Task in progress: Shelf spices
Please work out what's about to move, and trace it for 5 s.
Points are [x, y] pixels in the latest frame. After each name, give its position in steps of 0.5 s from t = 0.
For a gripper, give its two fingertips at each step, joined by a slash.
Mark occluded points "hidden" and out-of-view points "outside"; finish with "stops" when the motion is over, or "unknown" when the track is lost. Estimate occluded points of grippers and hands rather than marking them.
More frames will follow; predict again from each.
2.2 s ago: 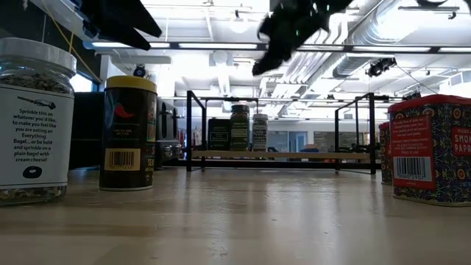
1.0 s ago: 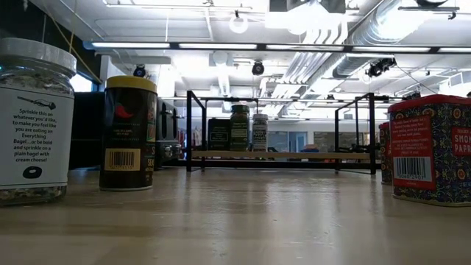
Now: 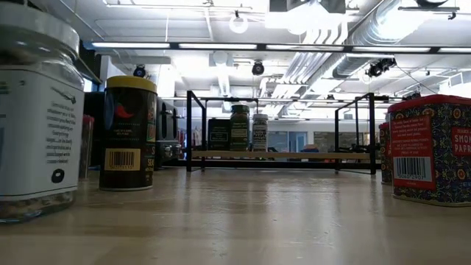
bagel seasoning jar with white lid: [25, 114] [88, 118] [175, 129] [244, 138] [246, 139] [248, 140] stops
chile lime shaker with yellow lid: [129, 133] [129, 133] [165, 136] [194, 138] stops
robot's left gripper: outside [42, 146]/[42, 146] [225, 46]/[225, 46] outside outside outside outside outside stops
robot's right gripper: outside outside outside [248, 7]/[247, 58] [231, 105]/[248, 119] [287, 107]/[292, 115] [248, 126]/[249, 127] [293, 111]/[293, 110] [265, 73]/[262, 80] [247, 97]/[245, 104] [241, 114]/[240, 117]

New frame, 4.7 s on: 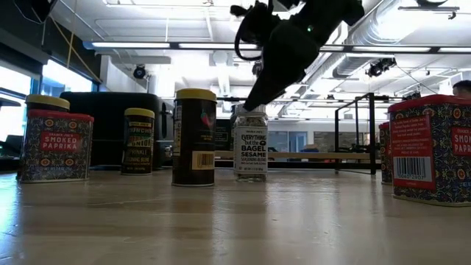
bagel seasoning jar with white lid: [250, 143] [252, 133] [263, 100] [263, 129] stops
robot's right gripper: [247, 109]/[245, 113] [244, 105]/[244, 109] [261, 82]/[268, 86] [258, 112]/[264, 113] [252, 95]/[260, 97] [266, 111]/[268, 113] [267, 131]/[267, 131] [264, 126]/[265, 127] [263, 124]/[265, 124] [259, 122]/[261, 122] [257, 116]/[258, 117]

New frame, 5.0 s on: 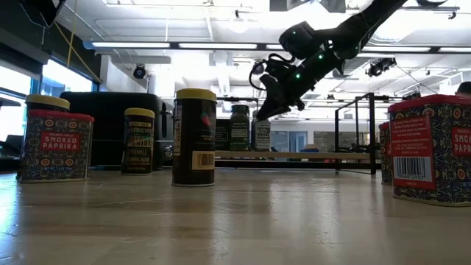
chile lime shaker with yellow lid: [194, 138] [194, 138] [194, 138] [194, 138] [194, 138] [194, 138] [194, 138] [194, 138] [206, 138] [225, 111] [244, 84]
robot's left gripper: outside outside outside outside outside outside outside [160, 81]/[160, 81] [186, 119]/[186, 119] [150, 71]/[150, 71] [125, 37]/[125, 37]
robot's right gripper: [257, 116]/[258, 117] [272, 108]/[274, 108] [270, 113]/[271, 113] [258, 109]/[259, 109] [253, 118]/[255, 118] [254, 97]/[255, 97] outside [201, 22]/[200, 37] [201, 72]/[208, 85] [196, 110]/[207, 115] [215, 85]/[221, 92]

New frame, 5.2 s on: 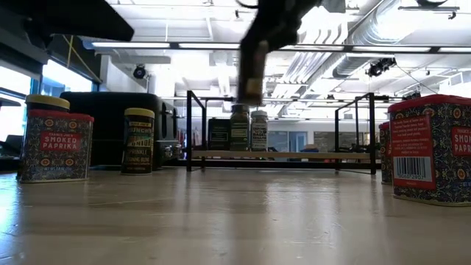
chile lime shaker with yellow lid: [252, 73] [278, 96] [278, 129] [277, 131] stops
onion sprinkle shaker with yellow lid: [138, 141] [138, 141] [138, 141] [138, 141] [138, 141] [138, 141] [138, 141] [147, 141] [158, 141] [178, 141] [178, 141]
robot's left gripper: [131, 33]/[131, 33] [168, 38]/[168, 38] outside outside outside outside [137, 69]/[141, 65] [138, 109]/[149, 113] [179, 132]/[192, 129] [202, 76]/[213, 55] [136, 54]/[149, 40]
robot's right gripper: [244, 51]/[250, 58] [280, 95]/[286, 97] [271, 115]/[276, 117] [272, 124]/[277, 125] [272, 125]/[280, 127] [287, 79]/[293, 82] [286, 31]/[287, 40] [296, 35]/[297, 45] [298, 23]/[296, 36] [267, 32]/[268, 46] [170, 70]/[187, 78]

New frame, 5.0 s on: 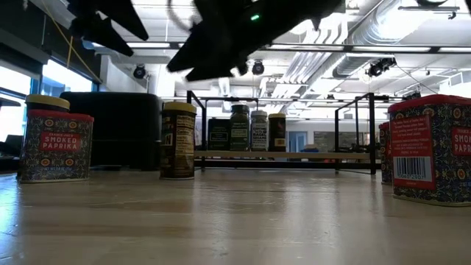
onion sprinkle shaker with yellow lid: [178, 141] [180, 141] [198, 135] [267, 100] [281, 113] [282, 128] stops
robot's right gripper: [170, 70]/[187, 78] [164, 105]/[184, 111] [170, 113]/[183, 117] [256, 79]/[256, 77] [276, 87]/[278, 89] [274, 111]/[278, 113] [274, 96]/[279, 96] [289, 76]/[288, 79] [284, 130]/[285, 131] [287, 130]/[287, 130] [285, 124]/[285, 124]

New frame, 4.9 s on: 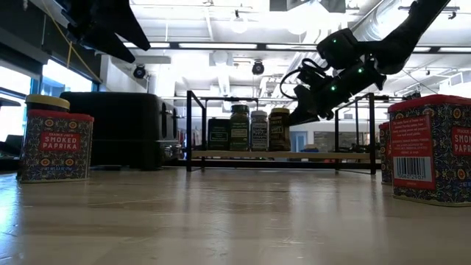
onion sprinkle shaker with yellow lid: [44, 137] [44, 137] [44, 137] [46, 137] [51, 133] [106, 113] [192, 103] [220, 125] [242, 142] stops
robot's left gripper: [136, 59]/[150, 48] [126, 51]/[132, 33] outside [27, 115]/[26, 118] [67, 116]/[67, 120] [111, 88]/[115, 85] [212, 106]/[224, 100] [237, 128]/[256, 121] [226, 67]/[242, 50] [156, 41]/[171, 31] [141, 55]/[157, 46]
robot's right gripper: [285, 125]/[285, 125] [276, 100]/[276, 100] [273, 78]/[273, 78] [273, 77]/[273, 77] [273, 77]/[273, 77] [272, 74]/[272, 75] [273, 74]/[273, 74] [285, 89]/[285, 90] [283, 68]/[282, 71] [242, 60]/[241, 72] [227, 112]/[235, 116]

